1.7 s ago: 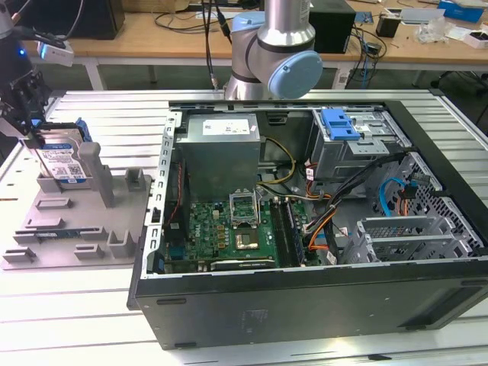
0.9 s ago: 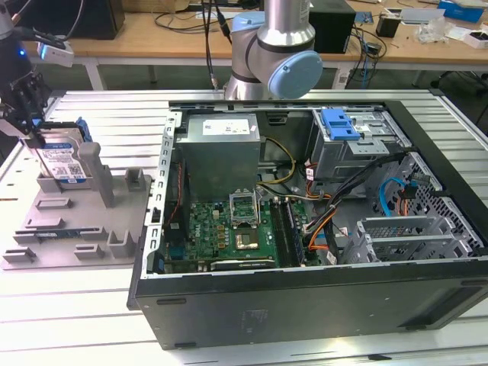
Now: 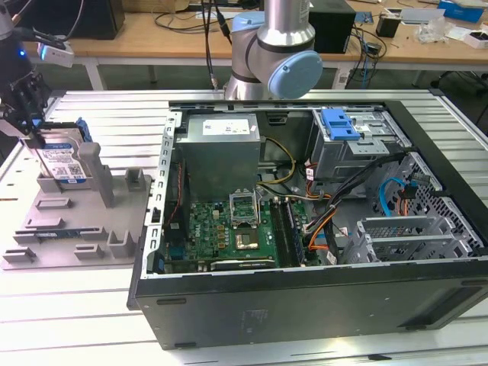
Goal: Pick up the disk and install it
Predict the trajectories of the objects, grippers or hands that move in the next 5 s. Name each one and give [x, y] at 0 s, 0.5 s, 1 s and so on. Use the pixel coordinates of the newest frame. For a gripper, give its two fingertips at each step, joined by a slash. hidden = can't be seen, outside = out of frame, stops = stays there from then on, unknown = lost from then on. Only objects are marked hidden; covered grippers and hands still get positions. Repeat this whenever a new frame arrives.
hard disk in blue caddy: [63, 155] [63, 155] [62, 153] [60, 150] [58, 147] [56, 144] [53, 140] [50, 136] [46, 131] [44, 126] [41, 121]
gripper: [44, 136]/[38, 145] [44, 136]/[38, 146] [44, 135]/[38, 145] [42, 132]/[36, 142] [41, 129]/[34, 139] [38, 125]/[31, 134] [36, 121]/[29, 130] [32, 115]/[25, 124] [30, 109]/[22, 119] [27, 104]/[19, 113] [24, 99]/[16, 108]

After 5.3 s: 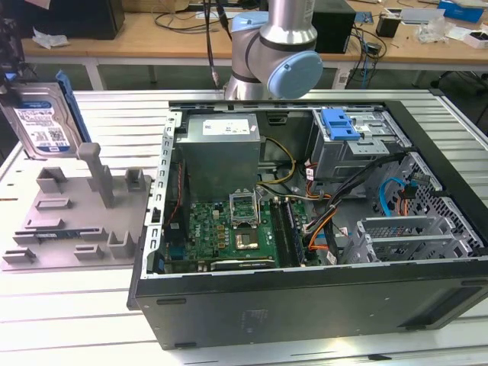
hard disk in blue caddy: [39, 118] [35, 111] [31, 102] [27, 94] [22, 83] [17, 72] [15, 66] [13, 63] [12, 61] [13, 59] [23, 60]
gripper: [21, 93]/[13, 102] [16, 85]/[8, 94] [11, 75]/[2, 84] [6, 65]/outside [0, 55]/outside outside outside outside outside outside outside

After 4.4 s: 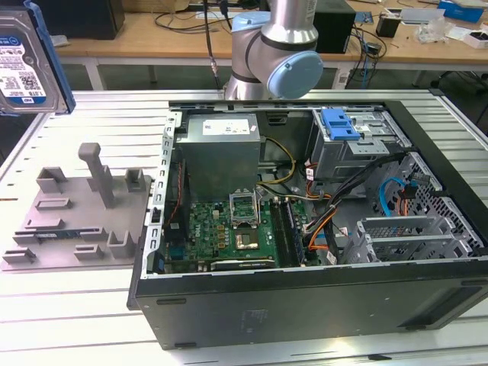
hard disk in blue caddy: [11, 59] [21, 60] [31, 61] [41, 63] [50, 64] [59, 67] [70, 71] [79, 75] [88, 78] [103, 81] [119, 83]
gripper: outside outside outside [12, 33]/[2, 41] [25, 35]/[16, 43] [36, 38]/[27, 46] [46, 41]/[38, 49] [58, 45]/[50, 54] [67, 48]/[59, 57] [81, 50]/[74, 60] [97, 52]/[91, 62]

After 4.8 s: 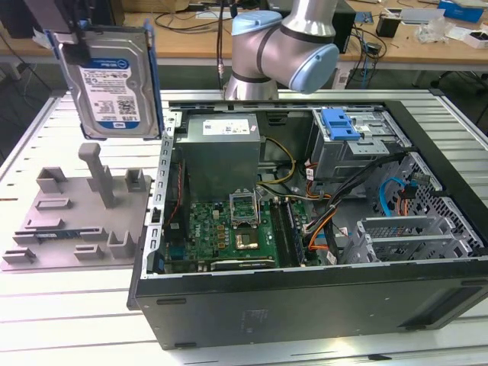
hard disk in blue caddy: [111, 82] [131, 84] [150, 86] [170, 88] [189, 90] [207, 93] [225, 96] [243, 100] [260, 104] [278, 108] [290, 111]
gripper: [90, 52]/[84, 61] [107, 53]/[101, 63] [127, 55]/[123, 65] [147, 56]/[143, 66] [171, 58]/[168, 68] [190, 61]/[189, 71] [210, 64]/[210, 75] [231, 68]/[232, 79] [246, 71]/[248, 83] [262, 76]/[266, 88] [276, 80]/[280, 92]

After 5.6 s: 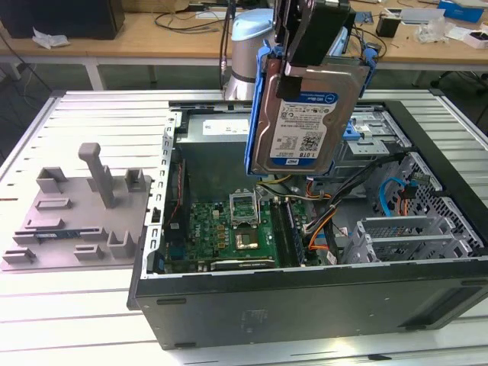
hard disk in blue caddy: [303, 116] [303, 116] [303, 116] [303, 116] [303, 116] [303, 116] [303, 116] [304, 116] [306, 116] [310, 118] [314, 121]
gripper: [284, 82]/[289, 95] [284, 82]/[289, 95] [284, 82]/[289, 95] [284, 82]/[289, 95] [284, 82]/[289, 95] [284, 82]/[289, 95] [284, 82]/[289, 95] [285, 82]/[290, 95] [287, 83]/[292, 96] [290, 85]/[296, 98] [294, 90]/[299, 104]

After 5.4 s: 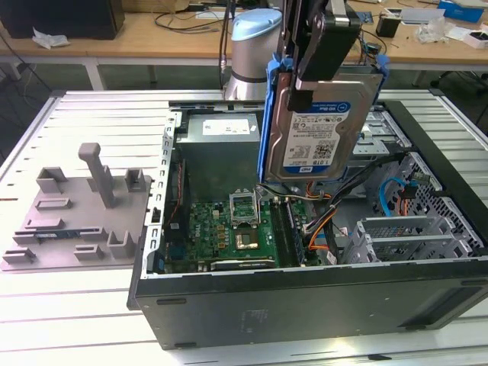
hard disk in blue caddy: [316, 125] [318, 133] [322, 139] [326, 144] [340, 148] [356, 153] [373, 157] [399, 163] [412, 166] [427, 168] [445, 168]
gripper: [295, 94]/[300, 108] [297, 99]/[302, 114] [299, 106]/[305, 122] [305, 111]/[312, 127] [316, 114]/[323, 131] [334, 118]/[343, 136] [354, 123]/[364, 141] [379, 129]/[390, 147] [395, 132]/[407, 151] [408, 133]/[421, 153] [425, 133]/[439, 152]

